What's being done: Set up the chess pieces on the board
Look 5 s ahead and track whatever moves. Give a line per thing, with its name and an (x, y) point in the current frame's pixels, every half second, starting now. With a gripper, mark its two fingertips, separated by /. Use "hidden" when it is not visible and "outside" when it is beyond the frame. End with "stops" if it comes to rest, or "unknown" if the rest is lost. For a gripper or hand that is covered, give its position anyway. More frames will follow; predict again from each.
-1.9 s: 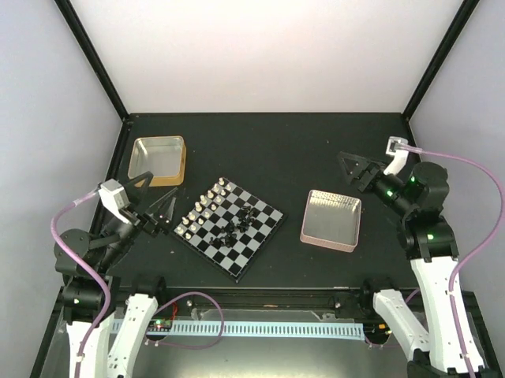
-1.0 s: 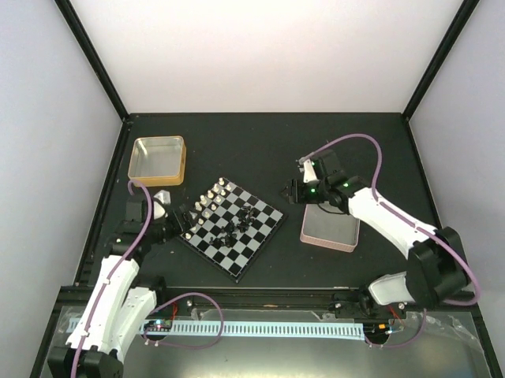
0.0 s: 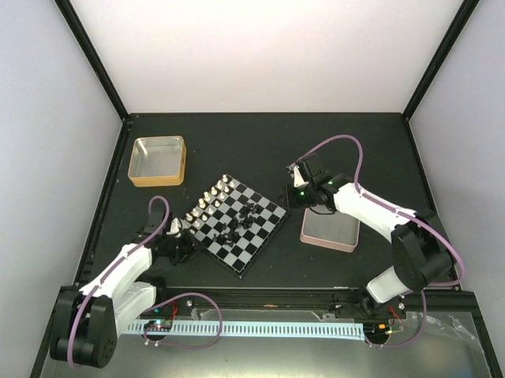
chessboard: (233, 224) (239, 218) stops
black chess piece: (220, 238) (226, 231) (228, 228) (228, 228) (228, 228) (228, 228) (232, 222) (241, 212) (251, 206) stops
black chess piece: (215, 239) (221, 232) (226, 238) stops
black chess piece: (251, 217) (256, 211) stops
black chess piece: (230, 236) (236, 230) stops
left gripper: (195, 241)/(194, 249) (201, 233)/(199, 241) (206, 228)/(204, 235) (217, 221)/(216, 231) (226, 219)/(225, 230) (229, 222)/(228, 230) (232, 218)/(232, 224) (241, 209)/(241, 214) (251, 203)/(252, 207) (253, 204)/(254, 208) (252, 202)/(254, 212)
right gripper: (281, 194)/(282, 205) (276, 196)/(278, 208) (263, 199)/(267, 211) (260, 201)/(265, 213) (262, 202)/(266, 214) (263, 202)/(266, 214) (260, 198)/(262, 211) (254, 196)/(256, 208) (252, 199)/(254, 209) stops

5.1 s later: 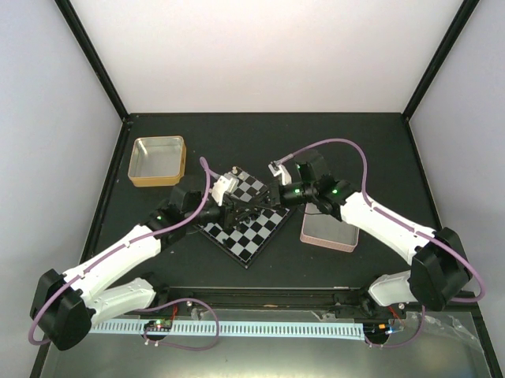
black chess piece: (254, 206) (274, 199) (278, 198) (279, 199) (280, 199) (280, 199) (280, 199) (280, 199) hidden hidden hidden
black chess piece: (227, 242) (227, 242) (227, 242) (227, 242) (227, 242) (227, 242) (227, 242) (227, 242) (245, 220) (257, 209) (258, 209)
left gripper: (252, 202)/(254, 213) (241, 201)/(243, 213) (238, 206)/(239, 218) (238, 213)/(238, 225) (237, 219)/(236, 231) (230, 235)/(226, 246) (229, 238)/(226, 245) (229, 238)/(226, 244) (246, 217)/(245, 223) (257, 208)/(258, 212) (259, 209)/(259, 214)
right gripper: (252, 203)/(253, 207) (272, 196)/(274, 202) (276, 195)/(279, 201) (277, 195)/(280, 202) (277, 195)/(280, 202) (277, 192)/(279, 203) (278, 195)/(281, 207) (276, 196)/(279, 208) (261, 196)/(263, 207) (255, 197)/(257, 206) (254, 203)/(256, 209)

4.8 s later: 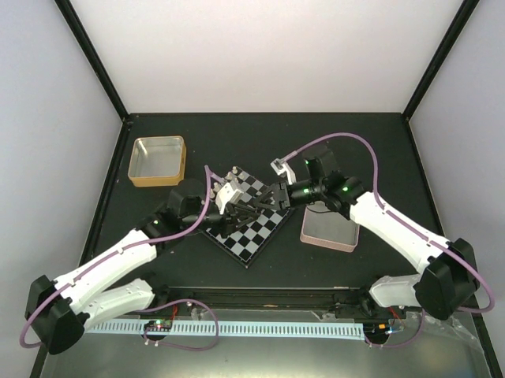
pink metal tin: (331, 220) (331, 220) (331, 220) (331, 220) (331, 220) (331, 220) (331, 220) (331, 220) (338, 217) (349, 213) (352, 213)
black chess piece: (258, 209) (258, 209) (270, 198) (279, 202) (285, 205) stops
left gripper: (259, 209)/(259, 213) (260, 209)/(259, 216) (256, 206)/(256, 218) (248, 205)/(249, 217) (243, 204)/(244, 217) (243, 204)/(244, 217) (243, 204)/(244, 217) (244, 204)/(244, 217) (246, 206)/(246, 219) (254, 203)/(253, 216) (253, 194)/(250, 206)
right gripper: (253, 202)/(256, 209) (254, 205)/(256, 209) (269, 195)/(270, 200) (277, 200)/(279, 206) (283, 203)/(286, 210) (284, 202)/(286, 211) (285, 201)/(286, 213) (285, 219)/(288, 232) (292, 228)/(295, 241) (302, 223)/(304, 236) (303, 217)/(304, 230)

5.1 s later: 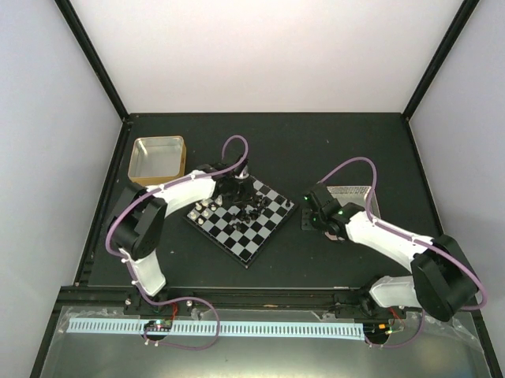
black chess piece: (259, 209) (259, 209) (259, 209) (259, 209) (259, 209) hidden hidden (249, 204) (245, 207) (246, 208) (242, 211)
left gripper: (252, 191)/(249, 204) (249, 188)/(247, 201) (245, 192)/(245, 204) (241, 198)/(242, 210) (238, 200)/(240, 212) (238, 200)/(240, 212) (238, 200)/(240, 212) (236, 196)/(238, 208) (247, 201)/(246, 209) (249, 205)/(248, 209) (242, 208)/(242, 213)
right gripper: (302, 216)/(304, 229) (298, 210)/(300, 223) (275, 201)/(278, 214) (260, 198)/(263, 210) (252, 202)/(257, 213) (252, 206)/(256, 214) (252, 206)/(255, 213) (249, 203)/(250, 208) (244, 206)/(244, 210) (243, 206)/(243, 212) (262, 204)/(261, 215)

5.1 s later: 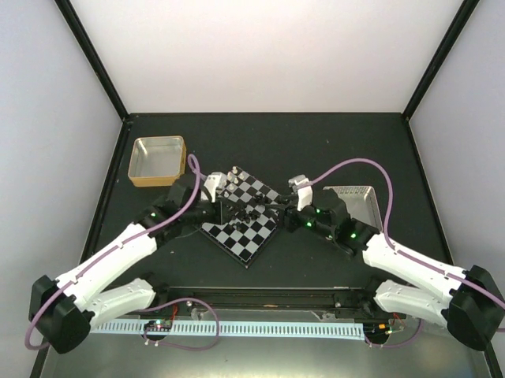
black chess piece: (241, 211) hidden hidden hidden hidden (258, 239) stops
black chess piece: (238, 227) hidden hidden hidden hidden hidden hidden hidden hidden hidden (266, 209)
left gripper: (241, 209)/(241, 213) (255, 231)/(252, 236) (261, 235)/(256, 242) (259, 234)/(254, 241) (253, 231)/(249, 239) (248, 228)/(245, 237) (244, 225)/(240, 234) (243, 225)/(240, 232) (243, 225)/(240, 231) (253, 216)/(252, 221) (266, 208)/(267, 212)
right gripper: (265, 204)/(264, 216) (289, 212)/(287, 224) (295, 216)/(294, 228) (296, 216)/(295, 229) (296, 216)/(296, 229) (297, 217)/(296, 229) (297, 217)/(296, 230) (297, 217)/(296, 230) (297, 216)/(296, 229) (279, 207)/(278, 218) (269, 203)/(269, 210)

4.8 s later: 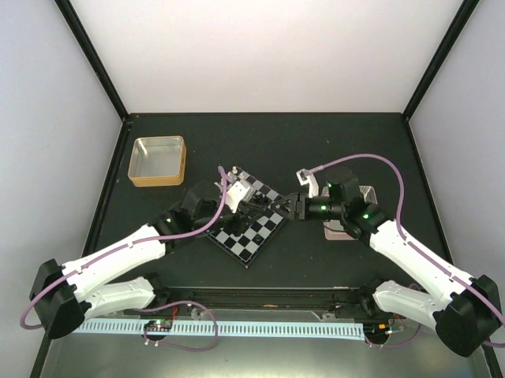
black chess piece: (264, 210) (269, 208) (268, 208) (258, 223) (250, 235) hidden hidden hidden (251, 247) stops
left gripper: (264, 208)/(264, 213) (270, 207)/(271, 212) (266, 204)/(269, 215) (238, 194)/(242, 208) (216, 187)/(220, 202) (216, 187)/(220, 202) (218, 189)/(221, 204) (227, 203)/(229, 217) (236, 217)/(235, 229) (242, 220)/(238, 230) (243, 219)/(239, 228)
right gripper: (270, 202)/(270, 211) (267, 205)/(267, 209) (266, 205)/(266, 209) (257, 220)/(256, 225) (251, 236)/(249, 241) (251, 245)/(250, 250) (252, 243)/(250, 249) (258, 234)/(257, 243) (264, 227)/(263, 238) stops

